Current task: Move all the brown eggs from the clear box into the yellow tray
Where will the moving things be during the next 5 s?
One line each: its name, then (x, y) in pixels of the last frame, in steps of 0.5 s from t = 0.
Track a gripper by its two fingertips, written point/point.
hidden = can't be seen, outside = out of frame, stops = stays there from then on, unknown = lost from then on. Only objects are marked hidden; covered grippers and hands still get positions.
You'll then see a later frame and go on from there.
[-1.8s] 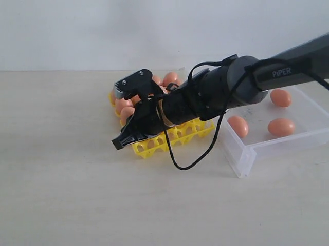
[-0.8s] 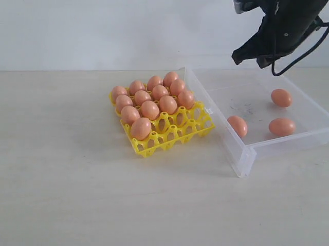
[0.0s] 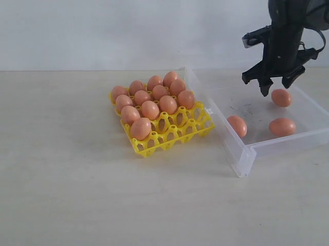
brown egg: (281, 98) (282, 98) (262, 90) (242, 81) (221, 75) (195, 82) (169, 89) (155, 100) (158, 116) (156, 118) (153, 120)
robot's right gripper: (265, 93)/(285, 85) (270, 98)/(291, 93) (265, 96)/(284, 90) (263, 98)/(280, 92) (210, 68)/(222, 66) (212, 55)/(218, 52) (176, 73)/(182, 67) (144, 105)/(148, 96) (150, 119)/(155, 112) (150, 122)/(155, 115) (143, 122)/(150, 115)

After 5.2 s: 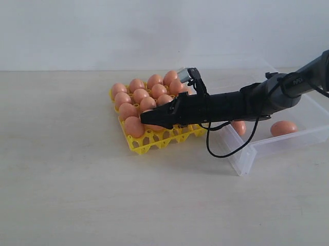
brown egg: (236, 125) (236, 125) (236, 125) (236, 125) (236, 125) (236, 125) (239, 125) (246, 120) (264, 114) (291, 119) (305, 126)
robot's right gripper: (143, 120)/(151, 116) (143, 120)/(151, 116) (142, 123)/(153, 114) (149, 102)/(160, 93) (184, 99)/(184, 99) (235, 101)/(259, 92) (226, 120)/(246, 112) (225, 120)/(249, 116) (236, 107)/(256, 97) (264, 108)/(289, 103) (272, 108)/(297, 101)

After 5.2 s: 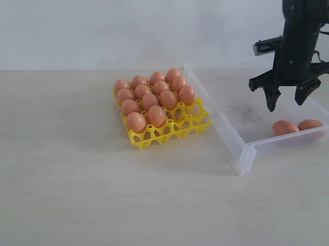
brown egg: (286, 130) (294, 126) (294, 126) (294, 126) (288, 122) (268, 106) (228, 97) (182, 90) (170, 99) (170, 102) (172, 106)
brown egg: (311, 128) (313, 126) (313, 126) (314, 126) (316, 126) (315, 126) hidden hidden (316, 126) (317, 126) (320, 124)
robot's right gripper: (271, 108)/(297, 102) (266, 109)/(291, 103) (290, 123)/(316, 115) (282, 124)/(309, 118) (278, 134)/(303, 128) (263, 113)/(281, 111) (245, 74)/(262, 73) (177, 90)/(189, 84) (158, 102)/(170, 96) (159, 109)/(171, 102) (162, 111)/(175, 105)

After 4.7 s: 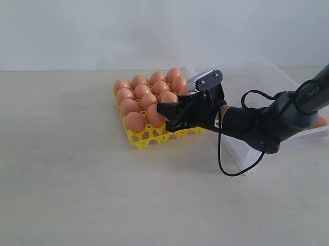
brown egg: (170, 103) (174, 108) (174, 109) stops
brown egg: (317, 126) (322, 124) (322, 124) (322, 124) (322, 124) (322, 124) (322, 124) (322, 124) (322, 124) (322, 124) (325, 122)
clear plastic box: (265, 110) (269, 109) stops
robot's right gripper: (161, 109)/(173, 103) (166, 114)/(178, 108) (164, 114)/(176, 109) (161, 117)/(178, 109) (171, 99)/(190, 88) (179, 101)/(180, 101) (173, 116)/(173, 116) (261, 70)/(261, 69) (314, 123)/outside (310, 116)/outside (324, 121)/outside

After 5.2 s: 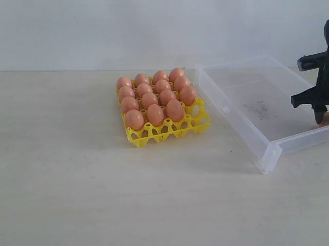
brown egg: (327, 120) (324, 116) (306, 107) (283, 92) (269, 84) (255, 81) (241, 77) (219, 81) (191, 95) (195, 98) (194, 104)
robot's right gripper: (319, 120)/outside (313, 120)/outside (295, 108)/(313, 106) (276, 97)/(293, 96) (262, 88)/(277, 88) (257, 86)/(272, 86) (247, 75)/(261, 72) (206, 90)/(218, 84) (187, 104)/(199, 97) (190, 105)/(202, 99) (190, 107)/(203, 102)

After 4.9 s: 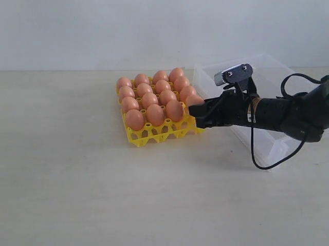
brown egg: (195, 105) (189, 104) (188, 106) (189, 107) (191, 109) stops
robot's right gripper: (191, 110)/(204, 105) (185, 112)/(197, 107) (183, 115)/(195, 110) (183, 118)/(197, 112) (185, 120)/(198, 113) (190, 124)/(204, 116) (198, 113)/(204, 110) (198, 110)/(198, 110) (197, 123)/(197, 123) (195, 103)/(195, 103) (194, 105)/(194, 105)

